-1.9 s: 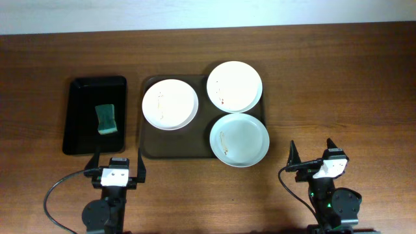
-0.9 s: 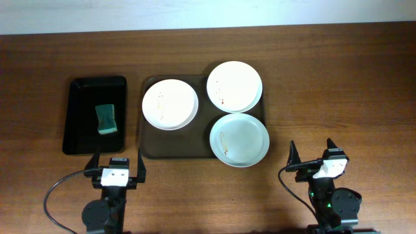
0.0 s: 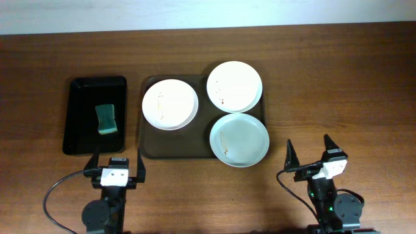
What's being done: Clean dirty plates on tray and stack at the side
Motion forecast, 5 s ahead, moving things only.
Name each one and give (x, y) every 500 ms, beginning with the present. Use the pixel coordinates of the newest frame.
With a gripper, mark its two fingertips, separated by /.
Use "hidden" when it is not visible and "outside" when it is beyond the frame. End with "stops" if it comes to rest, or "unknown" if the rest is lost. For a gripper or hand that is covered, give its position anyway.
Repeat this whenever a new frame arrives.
robot's left gripper: (100, 148)/(136, 149) (86, 142)/(126, 141) (73, 110)/(116, 110) (102, 91)/(137, 92) (86, 105)/(112, 97) (75, 116)/(98, 107) (75, 120)/(97, 110) (70, 123)/(91, 112) (88, 131)/(107, 121) (96, 121)/(111, 114) (103, 124)/(116, 119)
robot's right gripper: (290, 140)/(324, 135) (285, 132)/(319, 120) (261, 100)/(287, 84) (213, 94)/(238, 83) (196, 92)/(221, 83) (190, 102)/(200, 101) (196, 100)/(200, 100) (195, 103)/(196, 103) (196, 109)/(196, 109) stops

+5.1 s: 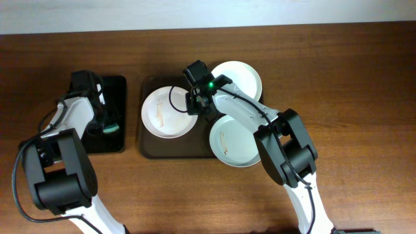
green sponge: (109, 124) (101, 118) (94, 115) (106, 112) (137, 104) (154, 112) (153, 114) (164, 120) (158, 126) (160, 118) (156, 127)
robot's left gripper: (107, 123)/(112, 120) (101, 113)/(101, 113) (92, 108)/(92, 108) (103, 108)/(103, 108) (143, 99)/(143, 99) (164, 109)/(164, 109) (152, 108)/(152, 108) (171, 125)/(171, 125) (151, 124)/(151, 124) (169, 104)/(169, 104) (156, 128)/(156, 128)

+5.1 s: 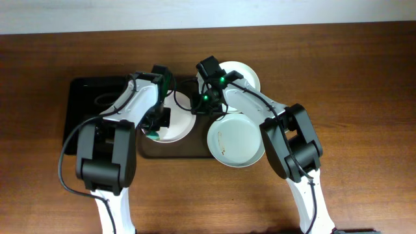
green sponge: (153, 133) (165, 106) (156, 125) (147, 109) (139, 92) (136, 84) (138, 83) (139, 84) (138, 85) stops
pale pink plate: (167, 116) (168, 112) (167, 120) (172, 112) (177, 105) (181, 104) (185, 112) (188, 123) (197, 111) (269, 83) (326, 90)
robot's left gripper: (152, 132)/(152, 132) (167, 104)/(167, 104) (156, 124)/(156, 124) (150, 125)/(150, 125) (143, 80)/(143, 80) (138, 77)/(138, 77) (138, 77)/(138, 77) (139, 78)/(139, 78) (136, 78)/(136, 78) (135, 82)/(135, 82) (137, 82)/(137, 82)
robot's right gripper: (193, 112)/(193, 112) (193, 112)/(193, 112) (192, 114)/(192, 114) (191, 114)/(192, 114) (198, 111)/(199, 111) (206, 94)/(206, 94) (206, 100)/(206, 100) (196, 106)/(196, 106) (216, 97)/(216, 97) (304, 81)/(304, 81) (362, 107)/(362, 108)

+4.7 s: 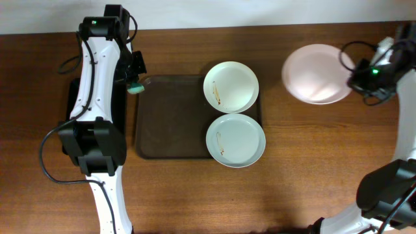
green sponge: (135, 87) (137, 87) (137, 87) (135, 79) (134, 83) (136, 89) (136, 89) (136, 89) (136, 89) (136, 88) (143, 97)
pale pink plate: (318, 74) (331, 101) (340, 113) stops
light blue plate: (236, 140) (236, 140) (236, 140) (236, 140) (236, 140) (236, 140) (233, 140) (211, 136) (188, 131) (180, 129) (179, 127)
robot's left gripper: (135, 82)/(135, 82) (137, 81)/(137, 81) (137, 81)/(137, 81) (136, 71)/(136, 71) (136, 75)/(136, 75) (139, 83)/(139, 83) stops
robot's right gripper: (353, 84)/(353, 85) (357, 115)/(358, 115) (356, 128)/(366, 137) (291, 108)/(303, 113) (253, 129)/(266, 130) (257, 136)/(267, 138) (261, 142)/(261, 142) (230, 138)/(231, 138) (209, 126)/(209, 126) (202, 122)/(215, 124) (204, 123)/(204, 123)

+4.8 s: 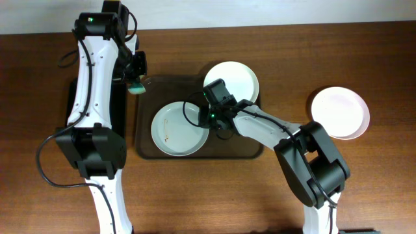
green sponge: (136, 88) (152, 110) (164, 127) (164, 123) (162, 130) (172, 104) (187, 122) (178, 117) (169, 112) (158, 130) (161, 118)
light blue plate: (180, 129) (179, 125) (178, 123) (178, 123) (178, 122) (177, 118) (177, 120) (177, 120) (177, 120) (174, 126) (174, 126)
robot's left gripper: (139, 82)/(139, 82) (160, 99)/(160, 99) (165, 125)/(165, 125) (164, 127)/(164, 127) (164, 132)/(164, 132) (169, 106)/(169, 106) (189, 123)/(189, 123) (166, 134)/(166, 134) (168, 114)/(168, 114) (174, 130)/(174, 130) (154, 119)/(154, 119)

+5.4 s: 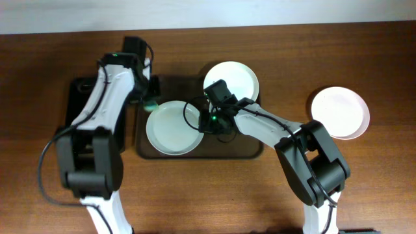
green sponge: (150, 105) (147, 92) stops
light blue plate: (175, 127) (197, 116) (208, 102) (208, 89) (217, 89) (277, 93) (354, 106) (341, 112) stops
white plate: (231, 87) (231, 87) (231, 87) (231, 87) (231, 87) hidden (231, 87) (231, 87) (232, 88) (232, 106) (232, 109)
robot's left gripper: (151, 101)/(151, 101) (147, 83)/(147, 83) (149, 89)/(149, 89) stops
robot's right gripper: (203, 127)/(203, 127) (233, 115)/(233, 115) (227, 100)/(227, 100) (231, 91)/(231, 91) (220, 106)/(220, 106) (326, 97)/(326, 97) (375, 128)/(375, 128) (319, 86)/(336, 96) (250, 98)/(252, 99) (246, 121)/(248, 121) (240, 99)/(257, 100)

